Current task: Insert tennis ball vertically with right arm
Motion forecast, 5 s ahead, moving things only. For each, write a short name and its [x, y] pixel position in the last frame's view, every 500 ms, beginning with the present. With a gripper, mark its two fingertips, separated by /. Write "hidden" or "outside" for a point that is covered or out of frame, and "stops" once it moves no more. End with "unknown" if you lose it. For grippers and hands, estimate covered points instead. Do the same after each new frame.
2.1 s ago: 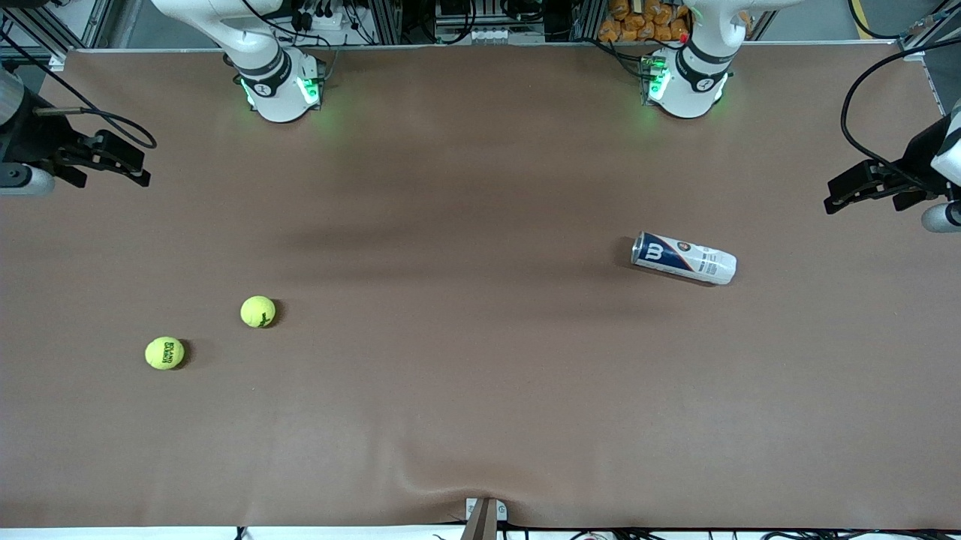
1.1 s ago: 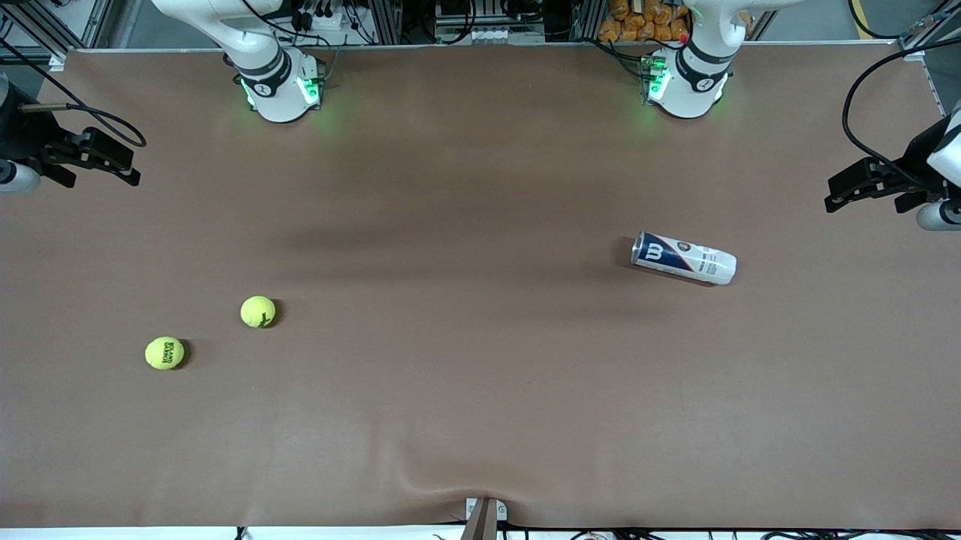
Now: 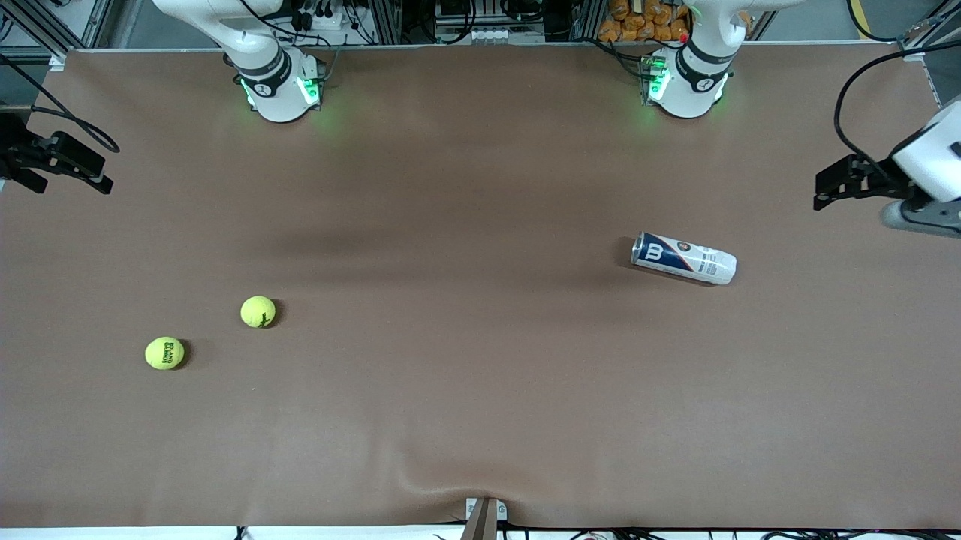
robot's left gripper: [818, 206]/[884, 216] [755, 223]/[816, 240] [740, 235]/[800, 248] [681, 239]/[722, 272] [606, 238]/[625, 275] [620, 229]/[635, 264] [645, 217]/[660, 252] [645, 221]/[657, 257] [650, 225]/[658, 262] [655, 231]/[662, 267] [653, 233]/[660, 269]
robot's right gripper: [47, 188]/[108, 189] [46, 189]/[107, 189] [41, 190]/[101, 192] [35, 194]/[94, 198] [25, 192]/[80, 199] [21, 184]/[74, 193] [23, 180]/[76, 190] [21, 176]/[73, 186] [15, 172]/[67, 183] stops

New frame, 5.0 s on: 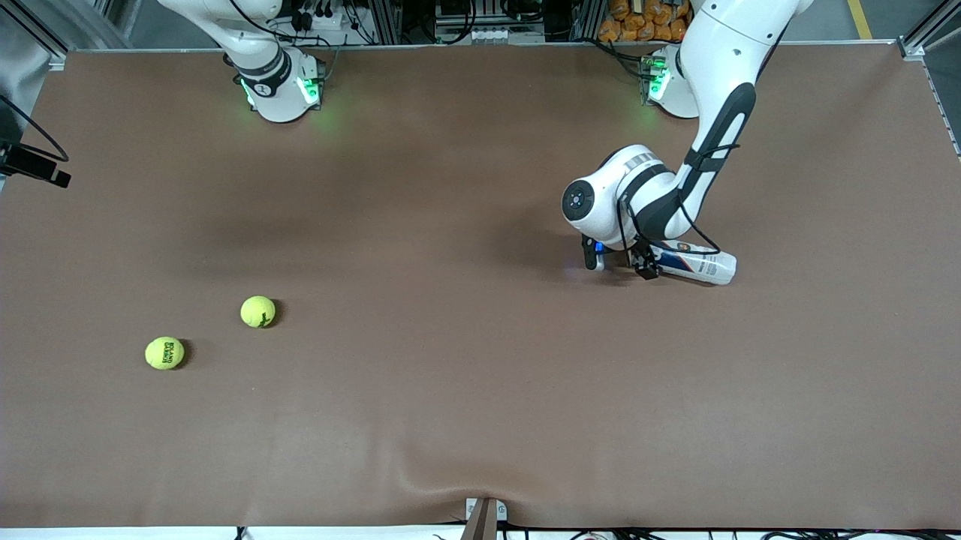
white and blue tennis ball can: [683, 258] [683, 261] [683, 260] [685, 261] [683, 266] [670, 270] [644, 277] [604, 284] [546, 283] [500, 289] [469, 304]
robot's left gripper: [652, 233]/[659, 268] [655, 235]/[661, 270] [658, 241]/[662, 265] [659, 243]/[662, 267] [663, 246]/[667, 270] [644, 255]/[651, 279] [619, 262]/[633, 286] [586, 272]/[606, 293] [523, 271]/[547, 288] [464, 278]/[490, 293] [433, 291]/[459, 306]
robot's right gripper: [15, 170]/[66, 181] [15, 170]/[67, 181] [11, 169]/[62, 180] [9, 170]/[61, 181] [8, 175]/[60, 185] [4, 178]/[58, 188] [9, 187]/[63, 196] [43, 201]/[101, 204] [97, 222]/[155, 224] [186, 293]/[235, 293] [226, 319]/[267, 320]

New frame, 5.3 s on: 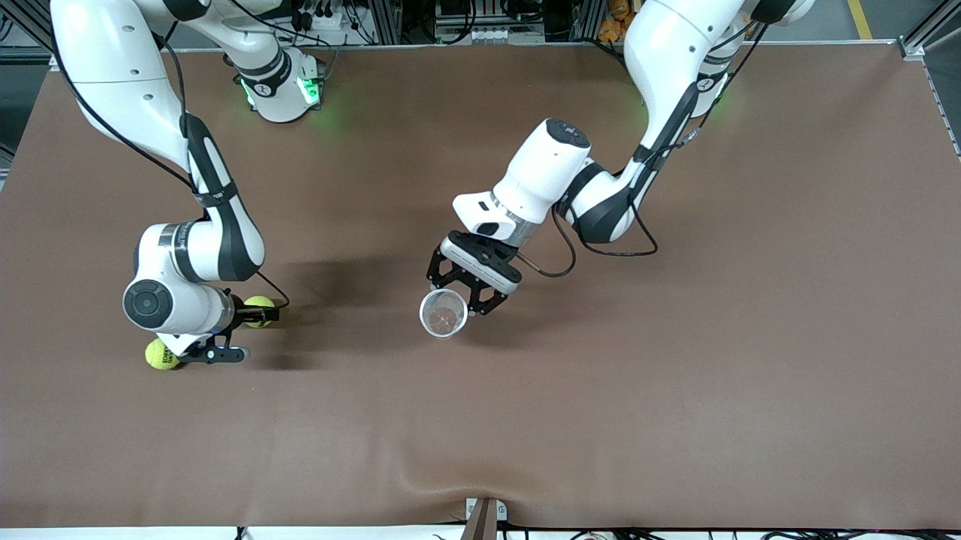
white and blue tennis ball can: [447, 315] [447, 322] [447, 328] [447, 333] stops
yellow tennis ball: [258, 312] [254, 315] [250, 318] [248, 325] [276, 339] [321, 333] [351, 328] [381, 322] [397, 321] [434, 325] [430, 332]
robot's left gripper: [431, 305]/[456, 321] [433, 314]/[457, 329] [436, 318]/[459, 334] [437, 321]/[460, 337] [436, 320]/[460, 338] [434, 318]/[463, 339] [437, 321]/[464, 340] stops
robot's right gripper: [229, 314]/[270, 314] [232, 307]/[271, 307] [238, 308]/[266, 308] [232, 323]/[262, 322] [262, 334]/[294, 336] [310, 326]/[340, 335] [349, 317]/[375, 331] [382, 304]/[406, 324] [392, 308]/[414, 330] [428, 312]/[449, 335] [423, 319]/[444, 341]

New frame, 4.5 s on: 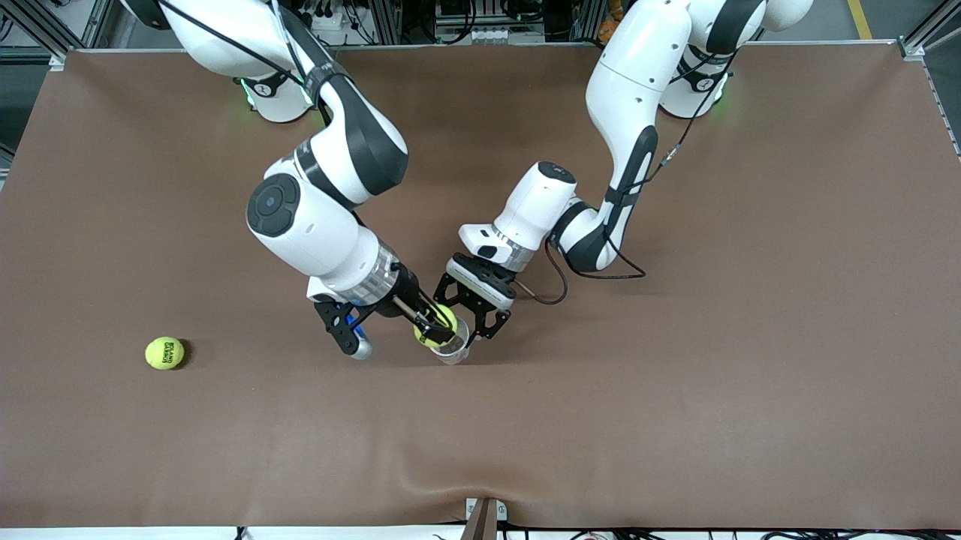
robot's right gripper: [428, 313]/[448, 335] [424, 319]/[445, 341] [430, 321]/[452, 343] [431, 312]/[462, 342] [381, 316]/[417, 343] [225, 321]/[274, 328] [169, 342]/[214, 335] [125, 359]/[169, 343] [123, 364]/[165, 347] [141, 361]/[179, 346] [170, 358]/[196, 349]

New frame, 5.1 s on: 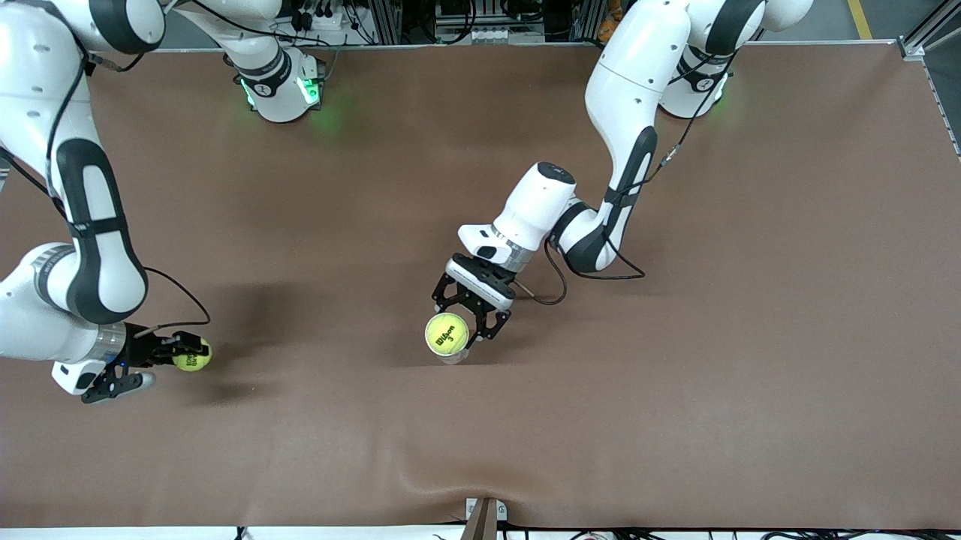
yellow tennis ball: [191, 353] [269, 345] [338, 335] [406, 324] [431, 334] [444, 334] [435, 334] [438, 334] [444, 334] stops
robot's right gripper: [179, 359]/[204, 351] [258, 345]/[283, 351] [337, 317]/[359, 335] [406, 314]/[423, 338] [424, 328]/[441, 351] [434, 328]/[454, 348] [421, 329]/[441, 350] [433, 320]/[453, 340] [430, 320]/[452, 342] [423, 316]/[452, 346] [410, 319]/[439, 350]

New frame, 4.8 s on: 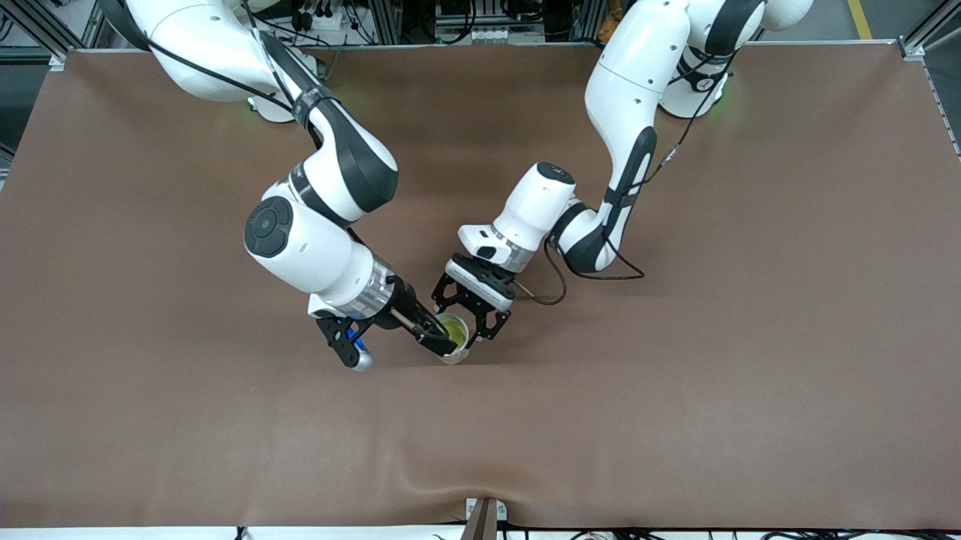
robot's left gripper: [435, 325]/[465, 347] [432, 321]/[466, 345] [430, 319]/[467, 345] [427, 319]/[464, 346] [420, 317]/[459, 345] [428, 313]/[474, 340] [519, 282]/[577, 299] [686, 284]/[746, 284] [829, 273]/[885, 263] [868, 240]/[925, 228] [850, 224]/[911, 221]
robot's right gripper: [423, 318]/[451, 348] [337, 304]/[373, 332] [215, 246]/[262, 259] [141, 228]/[199, 230] [94, 218]/[155, 218] [75, 223]/[136, 221] [77, 227]/[138, 223] [60, 208]/[123, 203] [56, 191]/[119, 186] stops

